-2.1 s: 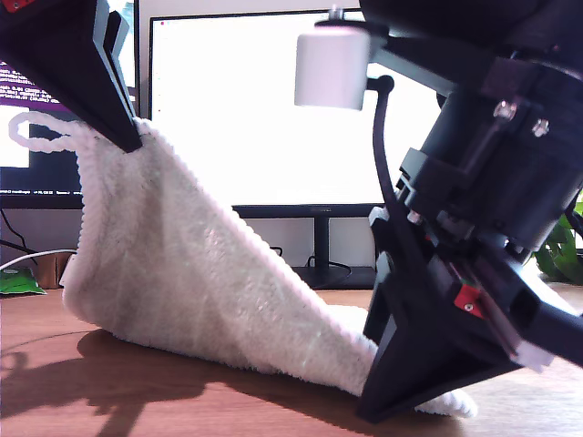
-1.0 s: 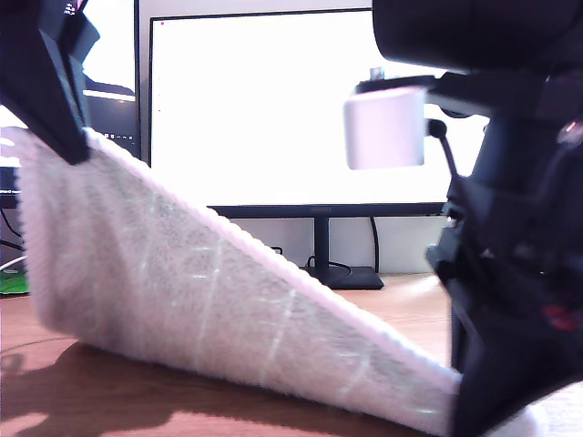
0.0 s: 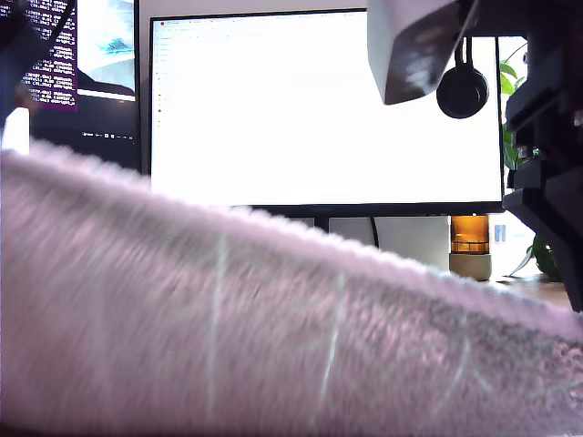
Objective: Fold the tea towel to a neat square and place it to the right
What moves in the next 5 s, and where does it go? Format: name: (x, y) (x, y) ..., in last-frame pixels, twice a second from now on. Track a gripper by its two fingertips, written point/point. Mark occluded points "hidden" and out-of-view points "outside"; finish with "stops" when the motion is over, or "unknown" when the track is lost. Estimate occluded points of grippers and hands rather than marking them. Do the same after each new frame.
fluffy white tea towel: (242, 331) (264, 343) (250, 343) (236, 351) (233, 353) (236, 359) (240, 366) (243, 374) stops
left gripper: (0, 193)/(0, 177) (0, 223)/(10, 206) (49, 232)/(56, 220) (70, 264)/(76, 253) (83, 287)/(88, 276) (89, 255)/(93, 245) (93, 210)/(96, 201) (98, 165)/(100, 157) (120, 129)/(126, 123) (104, 110)/(109, 103) (53, 115)/(59, 106)
right gripper: (581, 401)/(581, 361) (548, 371)/(540, 344) (458, 347)/(453, 331) (394, 321)/(390, 311) (383, 322)/(379, 313) (377, 307)/(373, 298) (369, 286)/(365, 279) (362, 265)/(358, 259) (320, 225)/(315, 220) (339, 195)/(334, 188) (400, 195)/(395, 188)

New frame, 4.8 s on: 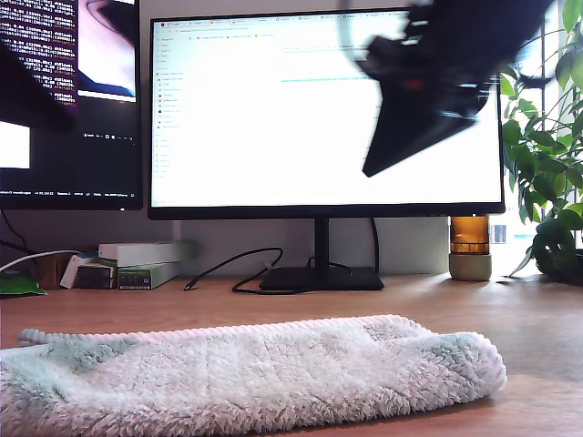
fluffy white tea towel: (244, 375) (244, 375) (244, 375) (244, 375) (243, 376) (241, 374) (264, 363) (292, 361) (319, 362) (311, 366) (295, 370)
left gripper: (67, 130)/(73, 122) (42, 116)/(48, 106) (61, 202)/(66, 192) (58, 307)/(65, 297) (44, 368)/(52, 360) (52, 381)/(60, 375) (86, 361)/(92, 356) (132, 344)/(138, 339) (179, 329)/(185, 324) (216, 323)/(223, 318) (250, 318)/(258, 315)
right gripper: (368, 177)/(363, 170) (430, 222)/(423, 213) (414, 260)/(407, 252) (398, 285)/(392, 277) (390, 324)/(385, 316) (392, 347)/(386, 339) (418, 351)/(412, 343) (426, 364)/(419, 356) (429, 379)/(420, 370) (407, 395)/(396, 386) (379, 411)/(367, 402)

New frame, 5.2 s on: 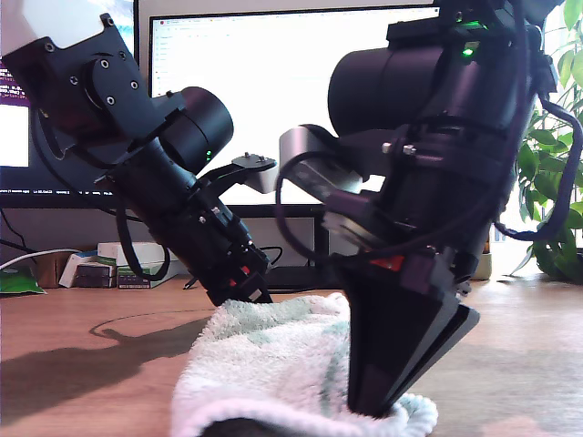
fluffy white tea towel: (288, 371) (271, 377) stops
left gripper: (264, 317)/(272, 313) (270, 315)/(279, 311) (261, 307)/(267, 302) (263, 286)/(268, 282) (256, 250)/(261, 246) (242, 196)/(247, 191) (216, 146)/(222, 141) (163, 109)/(170, 101) (109, 108)/(116, 98) (80, 168)/(89, 158) (49, 311)/(101, 262)
right gripper: (368, 418)/(355, 408) (343, 435)/(328, 430) (343, 435)/(327, 429) (336, 435)/(321, 428) (345, 432)/(331, 424) (341, 399)/(329, 389) (352, 282)/(342, 274) (355, 128)/(347, 119) (474, 152)/(467, 145) (483, 179)/(471, 166) (476, 244)/(453, 212)

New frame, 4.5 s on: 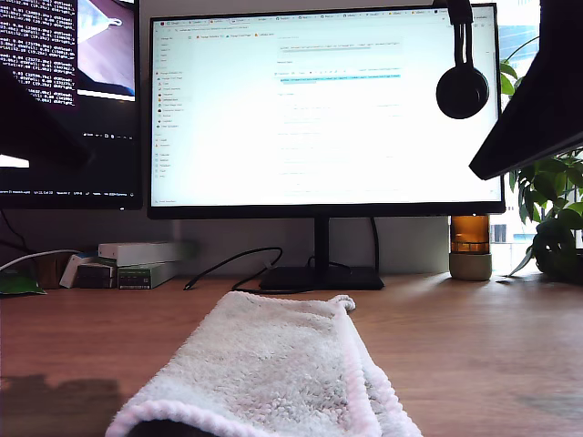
fluffy white tea towel: (270, 373) (270, 373) (270, 373) (270, 373) (271, 373) (273, 372) (277, 369) (288, 356) (286, 351) (282, 349) (278, 346)
left gripper: (80, 168)/(89, 158) (49, 311)/(101, 262) (30, 426)/(119, 351) (63, 433)/(159, 383) (98, 435)/(182, 404) (138, 435)/(180, 410) (176, 420)/(186, 398) (210, 332)/(221, 311) (213, 314)/(225, 292) (208, 312)/(221, 290) (203, 310)/(218, 288)
right gripper: (483, 179)/(471, 166) (476, 244)/(453, 212) (468, 293)/(438, 248) (457, 285)/(431, 240) (446, 279)/(421, 234) (436, 279)/(408, 229) (419, 283)/(391, 230) (370, 305)/(357, 252) (359, 342)/(353, 291) (357, 383)/(356, 334) (356, 424)/(360, 377)

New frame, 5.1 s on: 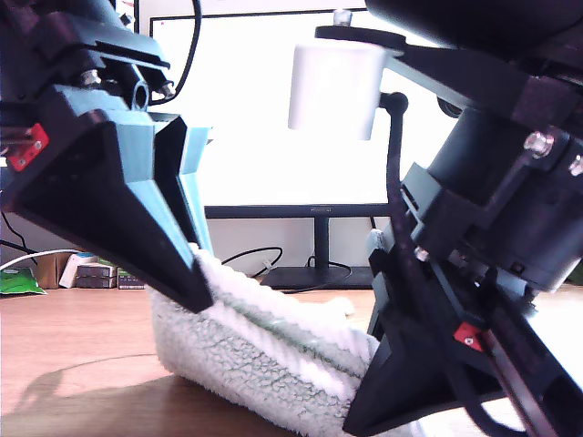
fluffy white tea towel: (277, 346) (284, 352) (291, 357) (296, 358) (298, 353) (299, 347) (300, 346) (295, 352) (293, 357) stops
left gripper: (202, 310)/(217, 288) (157, 323)/(177, 298) (113, 336)/(137, 308) (104, 335)/(129, 307) (151, 311)/(168, 289) (197, 287)/(207, 272) (227, 282)/(232, 271) (225, 297)/(229, 287) (210, 303)/(216, 294) (189, 301)/(196, 292) (170, 237)/(175, 229)
right gripper: (355, 432)/(361, 386) (384, 421)/(382, 372) (413, 409)/(403, 359) (419, 388)/(406, 342) (393, 353)/(384, 319) (367, 317)/(361, 297) (348, 295)/(344, 283) (345, 321)/(342, 310) (350, 322)/(347, 312) (356, 290)/(352, 282) (355, 225)/(351, 218)

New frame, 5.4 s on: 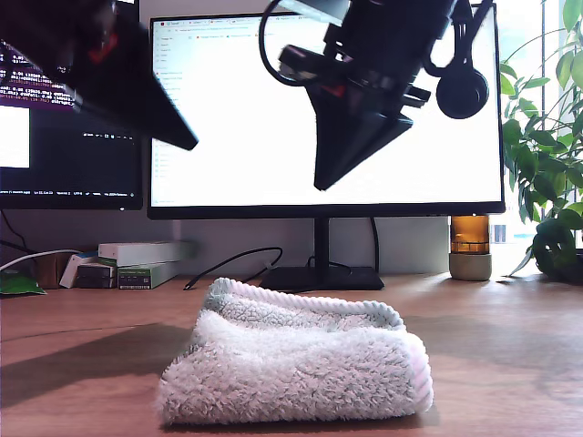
fluffy white tea towel: (293, 359) (293, 359) (293, 359) (293, 359) (293, 359) (294, 359) (295, 360) (287, 349) (343, 331) (466, 329) (557, 336)
left gripper: (190, 150)/(197, 142) (173, 170)/(181, 156) (143, 202)/(151, 182) (147, 182)/(153, 171) (146, 181)/(152, 171) (145, 181)/(151, 171) (145, 182)/(151, 171) (144, 183)/(151, 172) (142, 187)/(149, 176) (140, 190)/(148, 179) (143, 186)/(149, 175)
right gripper: (322, 190)/(316, 184) (343, 201)/(337, 193) (386, 225)/(379, 215) (333, 201)/(327, 191) (259, 282)/(255, 273) (243, 329)/(239, 322) (266, 347)/(262, 341) (274, 348)/(270, 342) (327, 331)/(322, 324) (445, 325)/(439, 318) (554, 336)/(552, 328)

